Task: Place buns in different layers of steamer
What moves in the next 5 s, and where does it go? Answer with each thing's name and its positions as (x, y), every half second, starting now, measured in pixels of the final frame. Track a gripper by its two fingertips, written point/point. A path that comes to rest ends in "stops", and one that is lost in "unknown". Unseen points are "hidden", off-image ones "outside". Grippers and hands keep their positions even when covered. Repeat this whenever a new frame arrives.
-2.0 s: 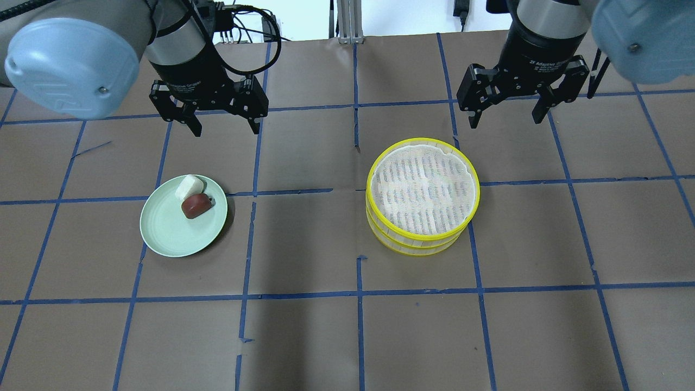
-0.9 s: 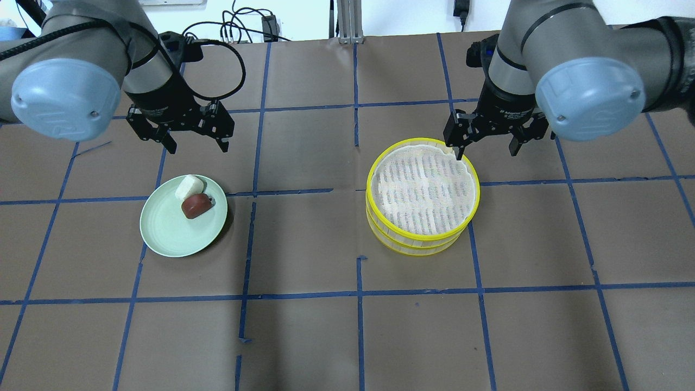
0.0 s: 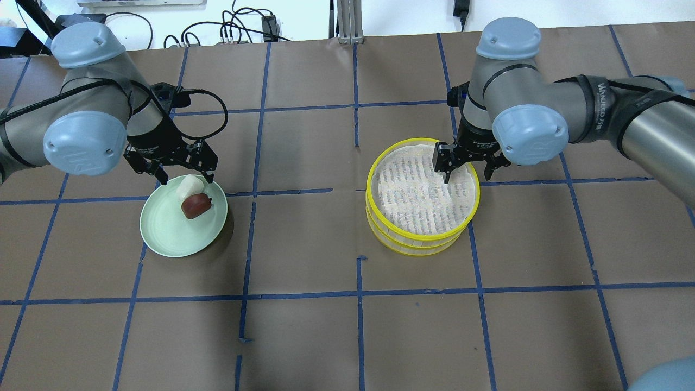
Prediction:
yellow-rimmed steamer tray: (422, 192) (418, 192) (417, 184) (447, 170) (477, 156) (506, 154) (533, 159) (552, 163) (547, 161) (512, 158) (477, 156)
white bun: (189, 187) (189, 187) (189, 187) (189, 186) (190, 186) (232, 181) (299, 174) (365, 173) (422, 186) hidden hidden
robot's left gripper: (169, 182)/(211, 180) (165, 176)/(206, 174) (160, 173)/(196, 173) (175, 181)/(206, 175) (187, 182)/(200, 180) (187, 167)/(189, 166) (260, 153)/(262, 152) (372, 163)/(374, 162) (394, 181)/(406, 174) (341, 174)/(377, 157) (261, 167)/(298, 161)
robot's right gripper: (448, 178)/(487, 176) (455, 182)/(477, 180) (467, 177)/(471, 177) (485, 164)/(489, 164) (529, 146)/(534, 145) (566, 142)/(570, 141) (606, 146)/(611, 145) (610, 147)/(615, 146) (609, 145)/(614, 144) (593, 145)/(598, 144) (532, 149)/(537, 149)

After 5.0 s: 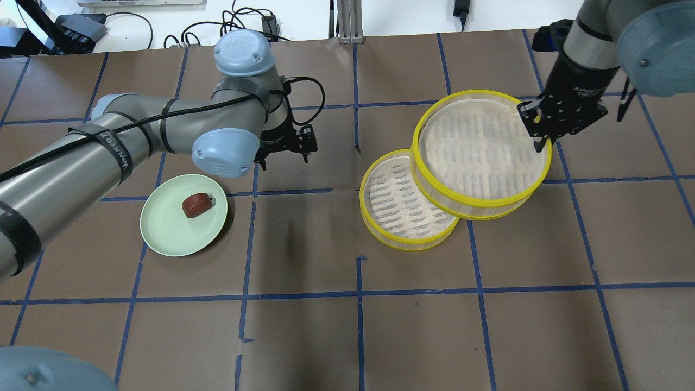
yellow-rimmed steamer tray: (481, 154) (444, 169) (414, 184) (413, 184) (413, 179) (413, 184) (416, 187) (419, 185) (417, 182) (416, 188) (416, 188)
brown bun: (197, 205) (197, 205) (197, 205) (196, 207) (197, 208) (190, 202) (178, 195) (176, 193) (176, 193) (182, 190) (204, 178)
robot's left gripper: (268, 167)/(306, 160) (208, 170)/(244, 171) (191, 191)/(223, 193) (188, 203)/(218, 205) (196, 206)/(208, 206) (189, 200)/(195, 200) (178, 191)/(183, 191) (177, 189)/(182, 190) (177, 189)/(182, 189) (177, 189)/(182, 189) (193, 177)/(199, 177)
robot's right gripper: (539, 148)/(544, 148) (484, 163)/(488, 163) (465, 179)/(470, 179) (463, 180)/(467, 180) (463, 174)/(467, 174) (463, 181)/(467, 181) (466, 183)/(470, 182) (469, 179)/(473, 179) (466, 179)/(470, 179) (465, 184)/(471, 184) (453, 173)/(489, 171)

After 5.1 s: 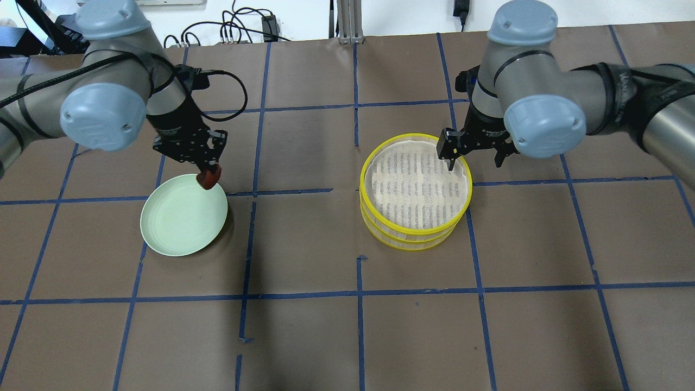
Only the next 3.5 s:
brown bun: (208, 176) (323, 168) (407, 166) (428, 169) stops
robot's left gripper: (207, 172)/(213, 172) (320, 160)/(326, 158) (395, 166)/(404, 161) (355, 165)/(395, 146) (268, 152)/(318, 146) (180, 140)/(234, 142) (169, 138)/(223, 140) (174, 140)/(228, 141)
robot's right gripper: (454, 167)/(494, 164) (482, 134)/(534, 133) (496, 124)/(553, 123) (495, 124)/(553, 123) (492, 125)/(550, 124) (484, 128)/(542, 126) stops

